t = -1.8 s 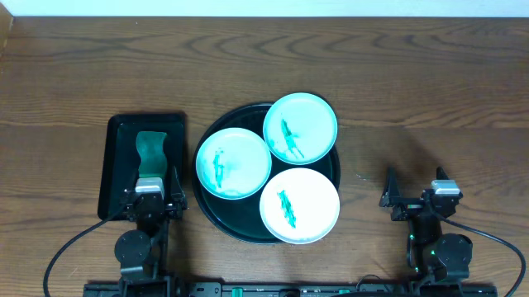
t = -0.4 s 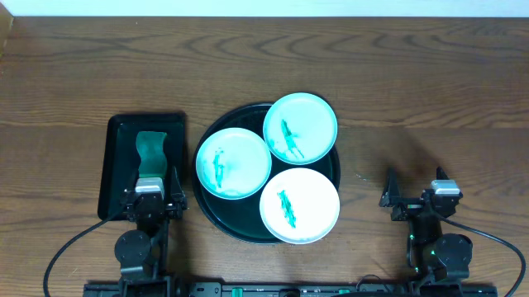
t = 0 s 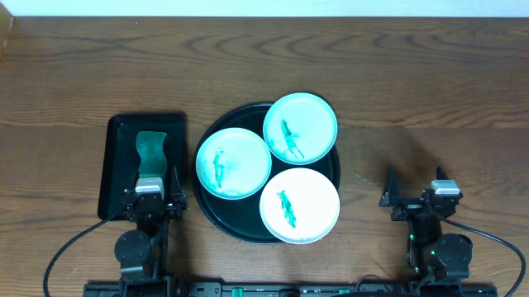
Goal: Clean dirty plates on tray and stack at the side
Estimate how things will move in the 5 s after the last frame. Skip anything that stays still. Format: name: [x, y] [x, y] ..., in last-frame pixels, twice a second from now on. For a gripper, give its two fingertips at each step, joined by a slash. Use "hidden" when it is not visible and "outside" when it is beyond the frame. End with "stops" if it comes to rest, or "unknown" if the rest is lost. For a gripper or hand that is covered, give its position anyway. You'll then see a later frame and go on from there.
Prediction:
robot's left gripper: [140, 170]/[174, 169] [140, 170]/[174, 169] [140, 170]/[174, 169] [140, 170]/[174, 169] [140, 170]/[174, 169] [140, 170]/[174, 169] [139, 167]/[174, 167] [136, 167]/[171, 166] [121, 160]/[160, 160] [125, 139]/[163, 141] [143, 140]/[175, 141]
robot's right gripper: [390, 168]/[435, 168] [390, 168]/[435, 168] [390, 168]/[435, 168] [390, 168]/[435, 168] [389, 168]/[434, 168] [389, 167]/[434, 167] [390, 167]/[435, 166] [397, 155]/[445, 153] [381, 129]/[427, 123] [353, 119]/[390, 114] [309, 122]/[331, 120]

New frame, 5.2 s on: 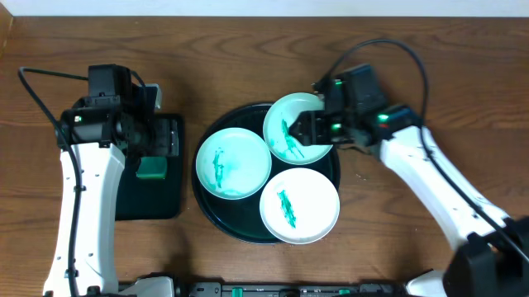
green sponge: [151, 155] [151, 155] [151, 155] [151, 155] [151, 155] [153, 156] [151, 150] [148, 143] [154, 153] stops
robot's left gripper: [144, 139]/[176, 139] [130, 133]/[164, 129] [135, 136]/[167, 132] [136, 139]/[167, 136] [139, 149]/[166, 146] [149, 160]/[162, 157] [156, 159]/[157, 159] [146, 144]/[148, 143] [156, 160]/[158, 159] stops
robot's right gripper: [289, 131]/[310, 131] [267, 149]/[280, 148] [267, 160]/[277, 159] [266, 161]/[272, 161] stops

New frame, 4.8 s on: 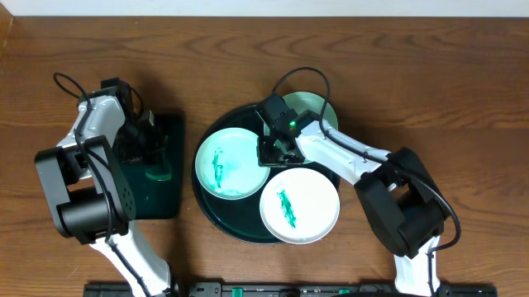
green sponge: [158, 158] [152, 151] [138, 148] [172, 145] [203, 144] [219, 152] [236, 160] [238, 160] [235, 157] [232, 154] [239, 155]
robot's left gripper: [159, 162]/[161, 161] [152, 153]/[154, 153] [138, 151]/[140, 150] [148, 147]/[150, 146] [209, 152]/[211, 151] [216, 166]/[218, 166] [244, 165]/[246, 165] [225, 165]/[226, 165] [244, 167]/[245, 167] [230, 159]/[232, 159] [243, 172]/[245, 172]

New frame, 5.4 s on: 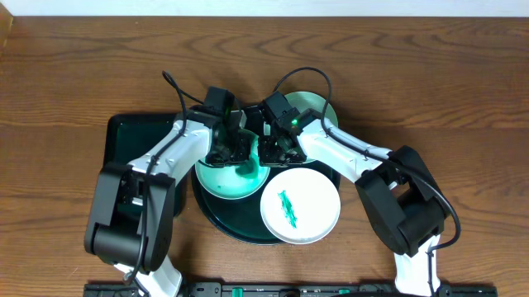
green sponge: [245, 155] [198, 158] [166, 156] [151, 157] stops
mint green plate: [232, 163] [233, 163] [231, 165] [235, 156] [248, 134] [257, 123] [254, 126] [250, 130] [339, 114] [392, 140] [384, 153]
robot's left gripper: [242, 158]/[243, 158] [192, 161]/[194, 160] [151, 157]/[154, 157] [145, 158]/[148, 158] [145, 158]/[147, 157] [145, 158]/[147, 157] [145, 158]/[147, 157] [145, 158]/[147, 157] [146, 158]/[148, 157] stops
robot's right gripper: [268, 161]/[268, 161] [269, 161]/[269, 161] [262, 161]/[262, 161] [267, 143]/[267, 143] [277, 121]/[277, 121] [283, 114]/[283, 114] [273, 125]/[273, 125] [294, 112]/[294, 112] [428, 113]/[428, 113] [423, 161]/[423, 161] [408, 152]/[417, 157]

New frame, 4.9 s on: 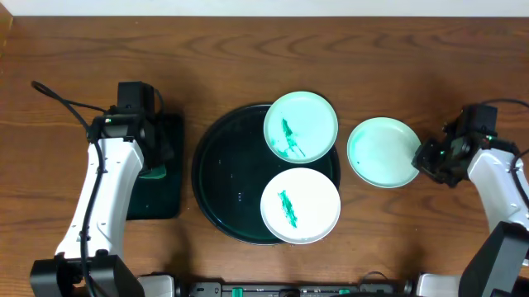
green sponge: [153, 156] [154, 156] [155, 156] [155, 156] [155, 156] [177, 161] [200, 166] [222, 172] [239, 176] [230, 185] [233, 181]
white plate: [300, 205] [300, 205] [300, 205] [285, 201] [243, 177] stops
robot's left gripper: [148, 158]/[150, 157] [151, 158]/[153, 157] [151, 158]/[153, 157] [151, 158]/[153, 157] [151, 158]/[154, 157] [165, 155]/[167, 154] [212, 155]/[214, 155] [222, 175]/[224, 175] [245, 177]/[247, 177] [228, 190]/[230, 190] [243, 174]/[244, 174]
robot's right gripper: [412, 160]/[420, 165] [348, 158]/[361, 159] [331, 195]/[339, 194] [321, 193]/[321, 193] [279, 168]/[279, 168] stops

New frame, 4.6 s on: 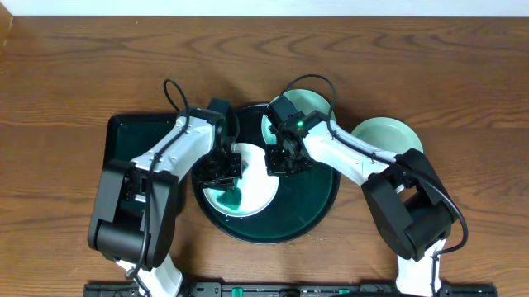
green sponge: [228, 186] [234, 180] [239, 174] [229, 172] [207, 169] [181, 164] [155, 159] stops
white plate: [241, 180] [241, 176] [241, 172] [241, 171] [239, 171] [236, 172] [233, 172] [238, 158] [249, 137] [250, 139] [272, 127]
robot's left gripper: [233, 189]/[235, 189] [238, 175]/[240, 174] [242, 173]/[244, 173] [219, 176]/[221, 176] [242, 169]/[243, 169] [213, 163]/[215, 163] [146, 158]/[149, 157] [149, 161]/[151, 160] stops
robot's right gripper: [275, 173]/[275, 173] [277, 170]/[277, 170] [277, 170]/[277, 170] [276, 170]/[276, 170] [276, 170]/[276, 170] [277, 170]/[277, 170] [271, 165]/[271, 165] [266, 146]/[266, 146] [272, 130]/[272, 130] [271, 131]/[271, 131] [306, 113]/[306, 113]

